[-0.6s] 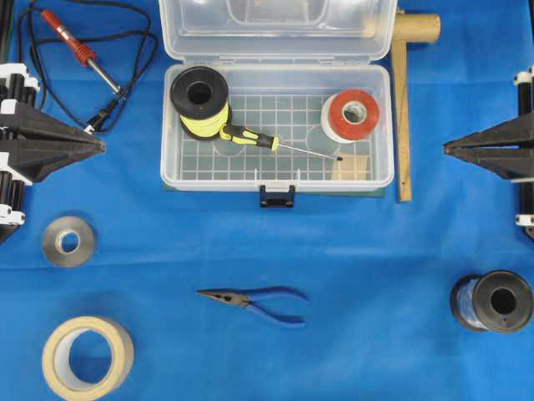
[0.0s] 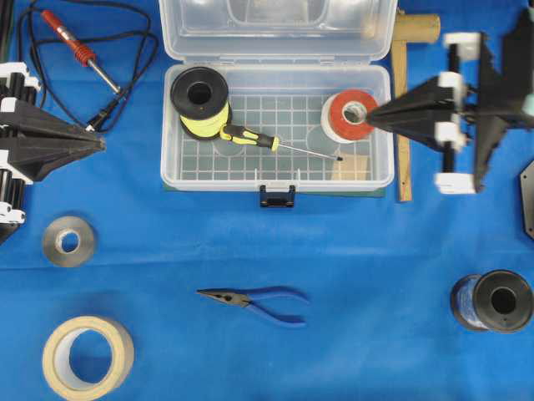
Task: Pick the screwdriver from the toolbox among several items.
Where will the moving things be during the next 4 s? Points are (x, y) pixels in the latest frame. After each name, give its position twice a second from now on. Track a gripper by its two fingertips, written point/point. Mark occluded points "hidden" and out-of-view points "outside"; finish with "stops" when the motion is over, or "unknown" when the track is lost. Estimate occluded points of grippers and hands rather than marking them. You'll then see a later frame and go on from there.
yellow and black screwdriver: (276, 144) (276, 144) (276, 144) (281, 145) (292, 148) (287, 213) (265, 266) (263, 272) (263, 272)
left gripper: (105, 142)/(105, 147) (105, 141)/(105, 146) (105, 140)/(105, 145) (105, 138)/(105, 143) (106, 136)/(106, 141) (107, 134)/(107, 139) (107, 134)/(107, 140) (107, 134)/(107, 139) (101, 132)/(101, 137)
right gripper: (366, 116)/(366, 121) (327, 122)/(324, 132) (287, 128)/(282, 143) (269, 133)/(263, 150) (281, 135)/(274, 152) (272, 202)/(268, 218) (252, 257)/(249, 271) (251, 260)/(247, 277) (276, 230)/(272, 250)

